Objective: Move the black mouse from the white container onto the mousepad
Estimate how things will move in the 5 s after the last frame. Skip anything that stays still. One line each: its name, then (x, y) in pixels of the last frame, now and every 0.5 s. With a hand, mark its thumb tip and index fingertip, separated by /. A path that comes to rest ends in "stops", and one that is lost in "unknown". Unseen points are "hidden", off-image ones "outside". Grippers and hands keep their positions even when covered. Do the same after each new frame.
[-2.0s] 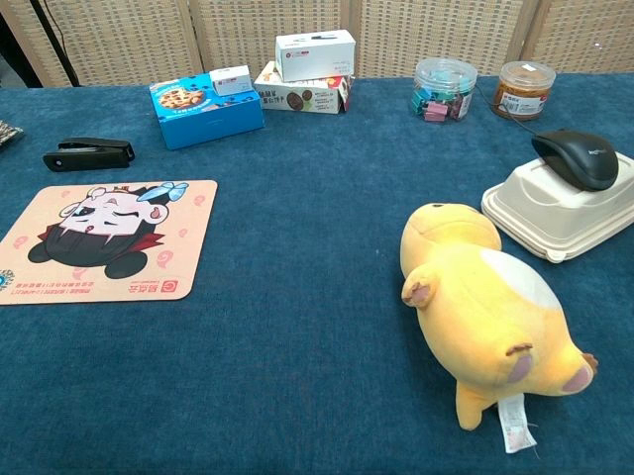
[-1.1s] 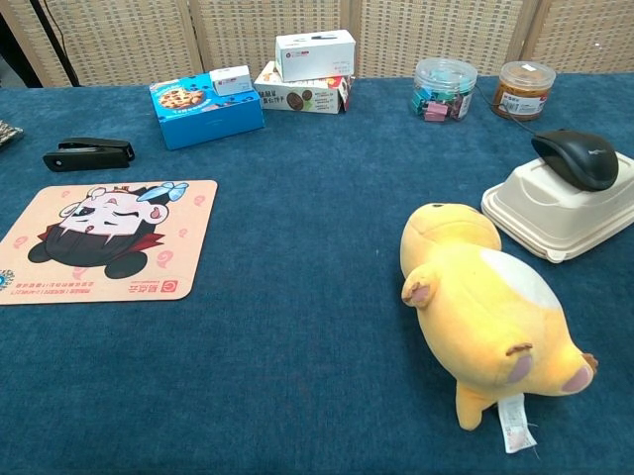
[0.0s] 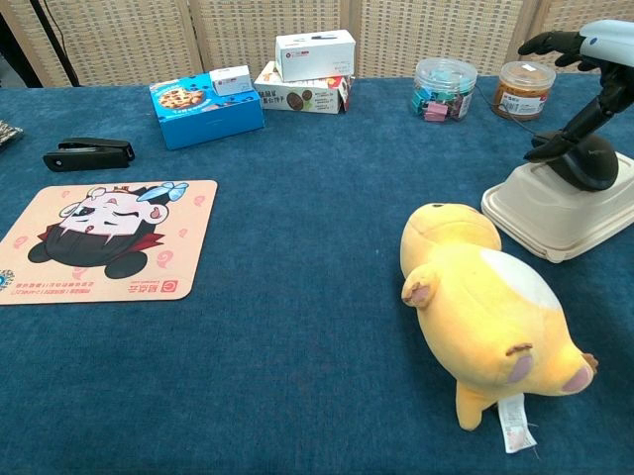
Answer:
black wired mouse: (577, 158) (577, 158) (576, 159) (576, 160) (569, 151) (489, 157) (371, 173) (316, 193) (309, 212) stops
right robot hand: (526, 157)/(520, 51) (531, 166)/(531, 69) (534, 172)/(536, 90) (537, 173)/(536, 118) (533, 152)/(528, 123) (456, 161)/(450, 135) (340, 183)/(334, 155) (286, 202)/(282, 174) (278, 226)/(263, 139) (349, 159)/(336, 53) (456, 98)/(458, 0)

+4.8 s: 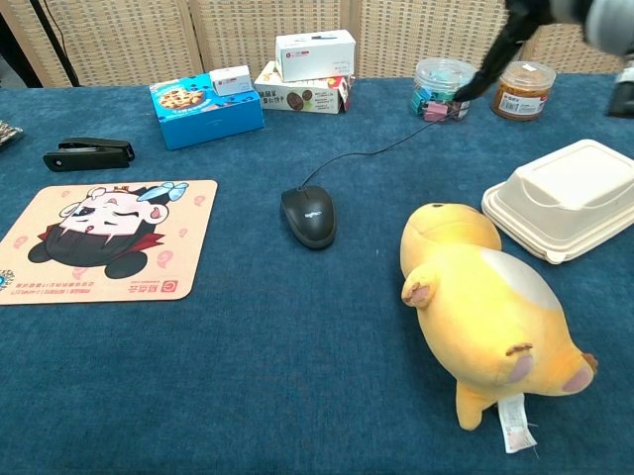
black wired mouse: (309, 216) (309, 216) (309, 216) (309, 216) (309, 216) (310, 215) (309, 208) (224, 174) (101, 184) (23, 237) (9, 264)
clear jar of binder clips: (444, 90) (444, 90) (444, 90) (444, 90) (444, 90) (444, 90) (444, 90) (444, 90) (427, 91) (420, 91) (418, 92)
left robot hand: outside outside (196, 194)/(282, 124) (248, 207)/(330, 153) (263, 218)/(339, 169) (280, 226)/(337, 194) (292, 228)/(333, 208) (204, 194)/(255, 171) (78, 205)/(135, 181) (10, 257)/(54, 235) (0, 282)/(41, 261)

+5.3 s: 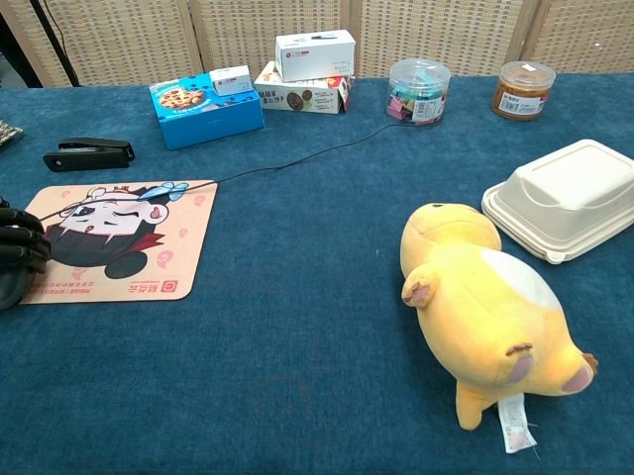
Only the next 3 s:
black wired mouse: (8, 274) (7, 275) (3, 269) (2, 263) stops
left robot hand: (0, 292)/(42, 271) (0, 293)/(43, 273) (0, 290)/(34, 274) (0, 287)/(38, 258) (0, 275)/(44, 222) (0, 237)/(27, 169) outside

